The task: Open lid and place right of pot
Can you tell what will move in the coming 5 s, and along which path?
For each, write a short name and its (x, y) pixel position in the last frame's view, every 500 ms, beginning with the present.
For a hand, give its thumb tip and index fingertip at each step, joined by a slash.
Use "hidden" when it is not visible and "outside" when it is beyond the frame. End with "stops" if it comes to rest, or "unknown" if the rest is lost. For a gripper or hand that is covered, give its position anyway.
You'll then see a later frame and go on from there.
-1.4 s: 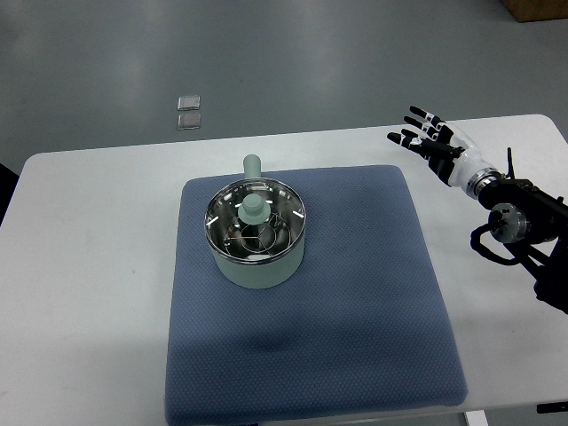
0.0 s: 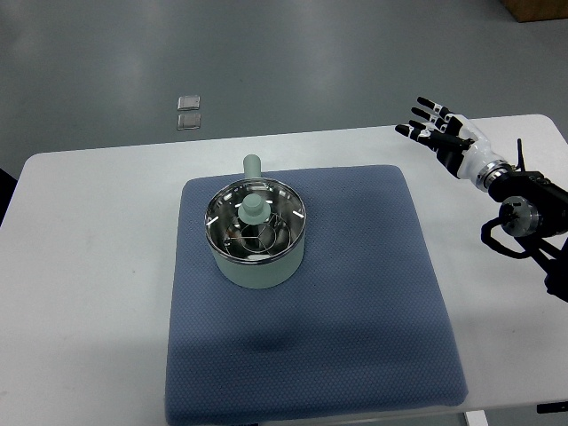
white and black robot hand: (396, 128)/(418, 99) (395, 112)/(414, 76) (343, 113)/(339, 48) (304, 162)/(254, 99) (283, 189)/(218, 145) (272, 202)/(215, 179) (268, 206)/(227, 196) (267, 206)/(233, 200) (265, 208)/(233, 202) stops

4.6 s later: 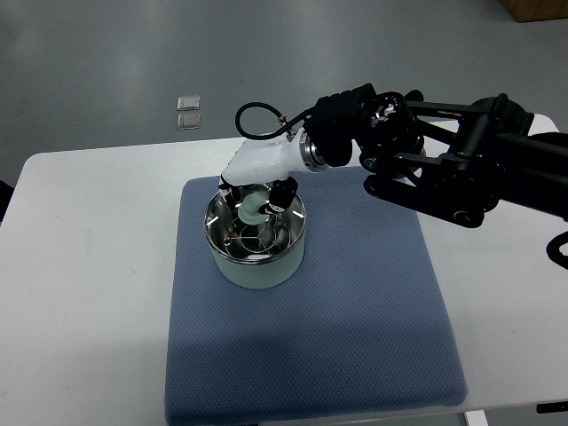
glass lid with green knob: (255, 219) (255, 219) (256, 218) (257, 216) (258, 215) (256, 217) (304, 181) (354, 215) stops
white and black robot hand: (260, 210)/(231, 204) (262, 210)/(233, 203) (263, 209)/(237, 204) (264, 207)/(240, 204) (265, 205)/(243, 204) (264, 208)/(241, 208) (311, 172)/(290, 169) (377, 185)/(368, 186) (378, 157)/(373, 128) (379, 129)/(378, 70) (390, 125)/(409, 86)

